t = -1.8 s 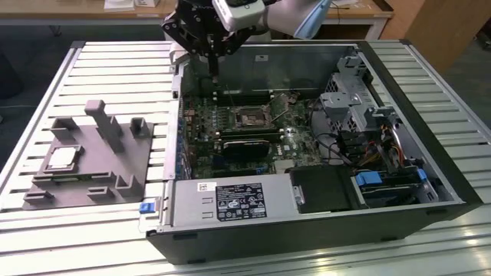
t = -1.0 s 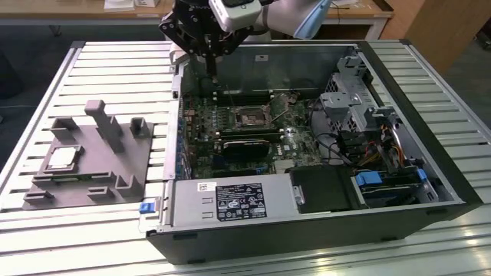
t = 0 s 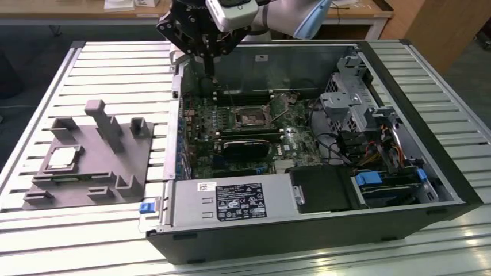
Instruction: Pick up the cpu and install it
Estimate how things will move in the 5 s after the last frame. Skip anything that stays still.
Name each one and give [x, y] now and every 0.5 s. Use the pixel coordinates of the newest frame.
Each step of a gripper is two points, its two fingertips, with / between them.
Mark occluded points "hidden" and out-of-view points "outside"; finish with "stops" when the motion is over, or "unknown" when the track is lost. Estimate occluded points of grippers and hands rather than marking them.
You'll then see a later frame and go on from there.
gripper: [212, 95]/[211, 95] [211, 96]/[211, 96] [210, 96]/[210, 96] [209, 96]/[209, 96] [209, 96]/[208, 96] [208, 96]/[208, 96] [207, 96]/[207, 96] [207, 96]/[206, 96] [206, 97]/[205, 97] stops

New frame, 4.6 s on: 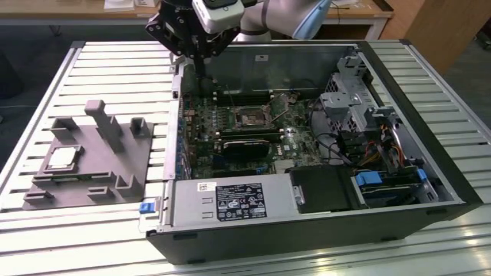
gripper: [203, 97]/[203, 97] [201, 97]/[201, 97] [199, 98]/[198, 98] [196, 98]/[196, 98] [195, 99]/[194, 99] [193, 99]/[192, 99] [191, 99]/[191, 99] [189, 99]/[189, 99] [188, 100]/[187, 100] stops

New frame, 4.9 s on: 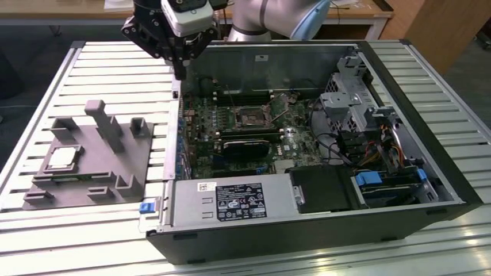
gripper: [185, 100]/[184, 100] [183, 101]/[183, 101] [181, 101]/[181, 101] [180, 101]/[179, 101] [178, 101]/[178, 101] [177, 102]/[177, 102] [175, 102]/[175, 102] [173, 103]/[173, 103] [172, 103]/[172, 103] stops

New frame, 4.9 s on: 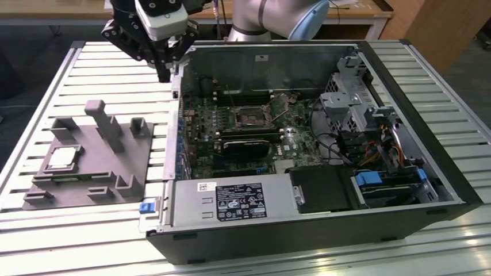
gripper: [169, 103]/[169, 104] [167, 104]/[167, 104] [166, 104]/[165, 104] [164, 104]/[164, 104] [162, 105]/[162, 105] [161, 105]/[160, 105] [159, 105]/[159, 105] [157, 106]/[157, 106] [156, 106]/[155, 106] stops

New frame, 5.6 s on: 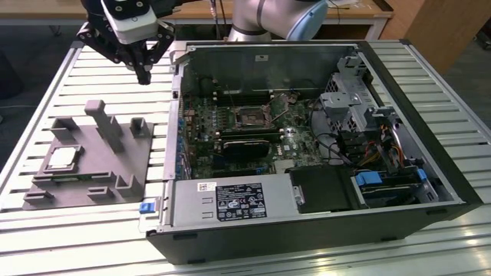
gripper: [150, 107]/[150, 107] [148, 107]/[148, 107] [146, 107]/[146, 107] [144, 108]/[143, 108] [141, 108]/[140, 108] [137, 109]/[137, 109] [134, 109]/[134, 109] [131, 109]/[131, 109] [129, 110]/[128, 110] [126, 110]/[126, 110] [123, 110]/[123, 110]

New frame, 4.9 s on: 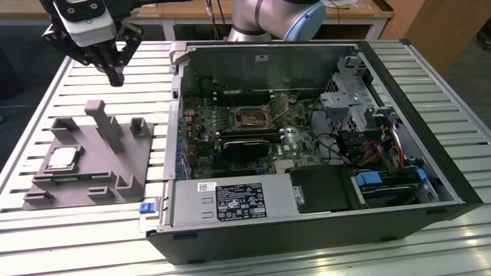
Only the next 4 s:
gripper: [124, 110]/[123, 110] [121, 111]/[121, 111] [119, 111]/[119, 111] [117, 111]/[116, 111] [114, 112]/[113, 112] [108, 112]/[108, 112] [104, 113]/[104, 113] [101, 113]/[100, 113] [97, 114]/[97, 114]

